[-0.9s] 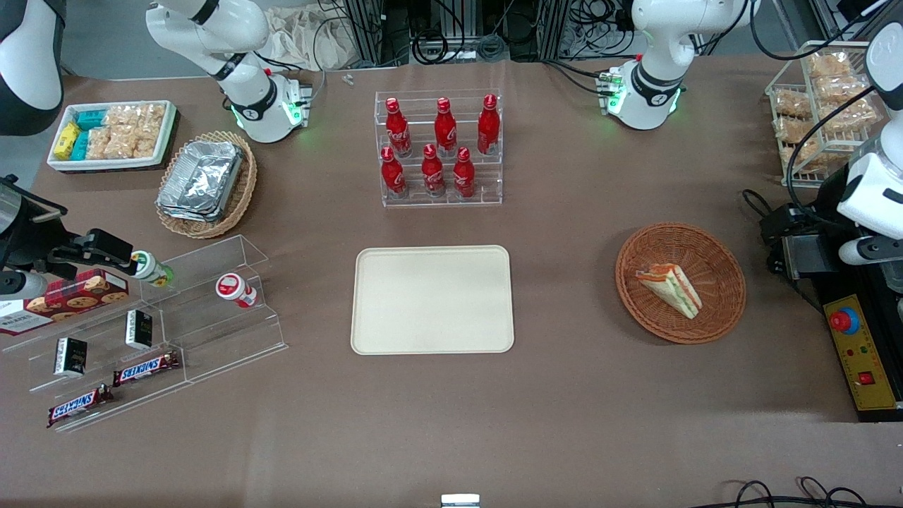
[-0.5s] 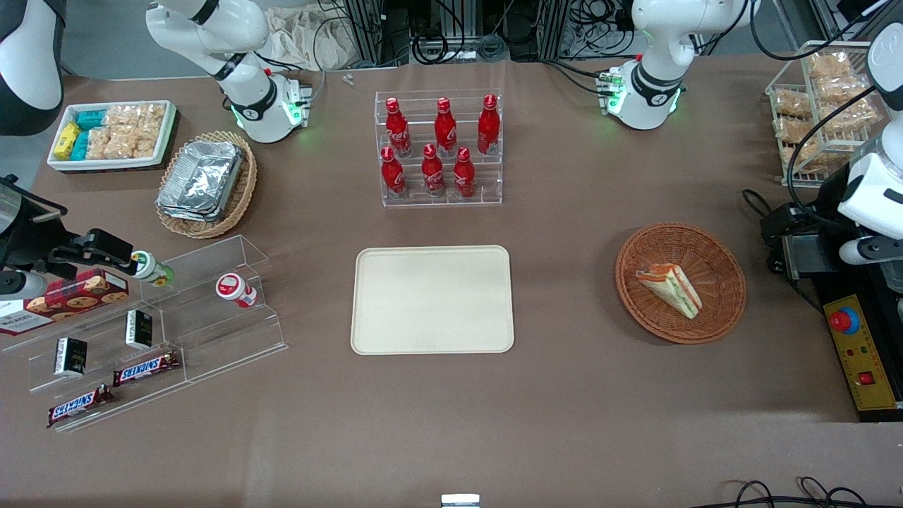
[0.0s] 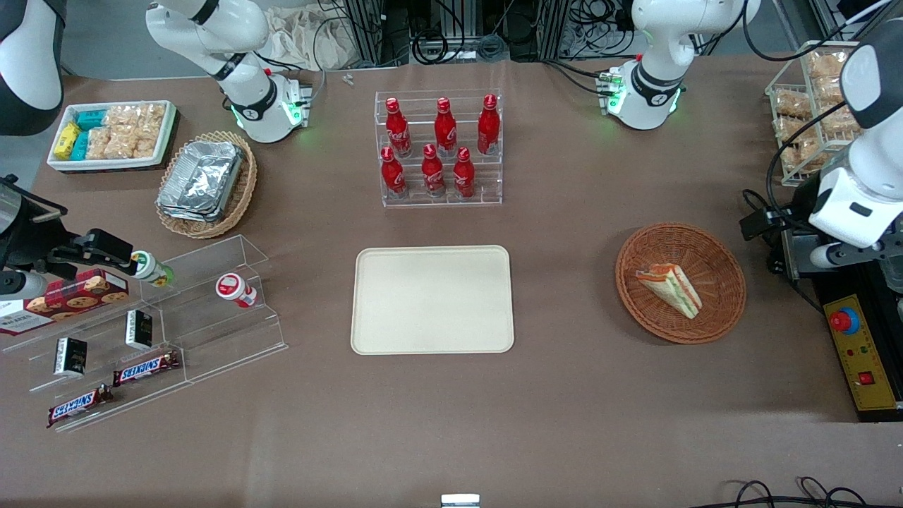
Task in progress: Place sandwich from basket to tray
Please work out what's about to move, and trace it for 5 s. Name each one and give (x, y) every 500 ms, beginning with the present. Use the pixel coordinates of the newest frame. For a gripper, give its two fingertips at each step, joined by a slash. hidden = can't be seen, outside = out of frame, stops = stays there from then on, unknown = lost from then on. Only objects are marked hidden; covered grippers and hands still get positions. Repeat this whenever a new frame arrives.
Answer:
triangular sandwich: (672, 288) (672, 288) (672, 288) (672, 288) (672, 288) (672, 288) (678, 279) (689, 266) (700, 260) (656, 260) (592, 269)
gripper: (746, 237)/(797, 227) (712, 257)/(749, 236) (692, 277)/(715, 248) (676, 296)/(694, 265) (670, 297)/(688, 266) (666, 300)/(682, 269) (667, 292)/(676, 276) (691, 266)/(696, 257) (715, 255)/(719, 250) (656, 253)/(661, 249) (562, 249)/(567, 247)

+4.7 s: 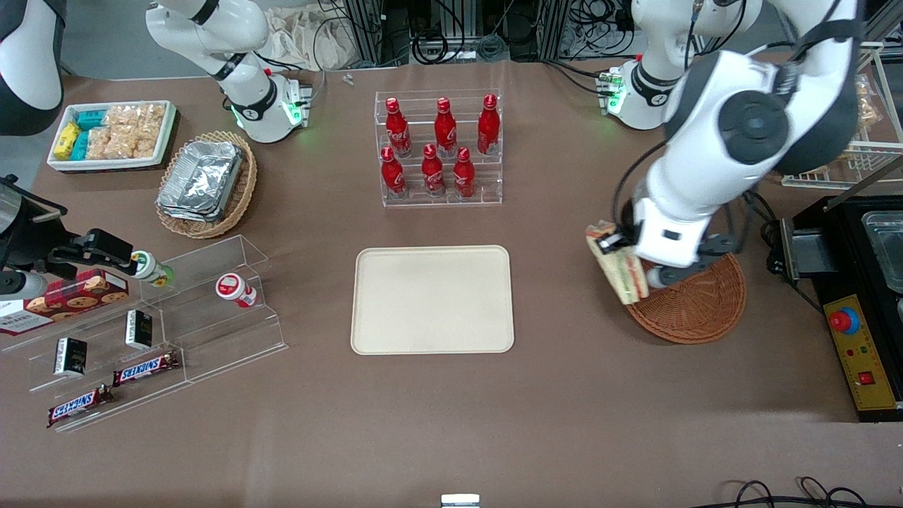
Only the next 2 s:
triangular sandwich: (619, 261) (566, 276) (512, 291) (495, 296) (494, 296)
gripper: (613, 250)/(618, 247) (524, 258)/(530, 256) (494, 279)/(499, 278) (486, 285)/(499, 284) (502, 278)/(543, 270)

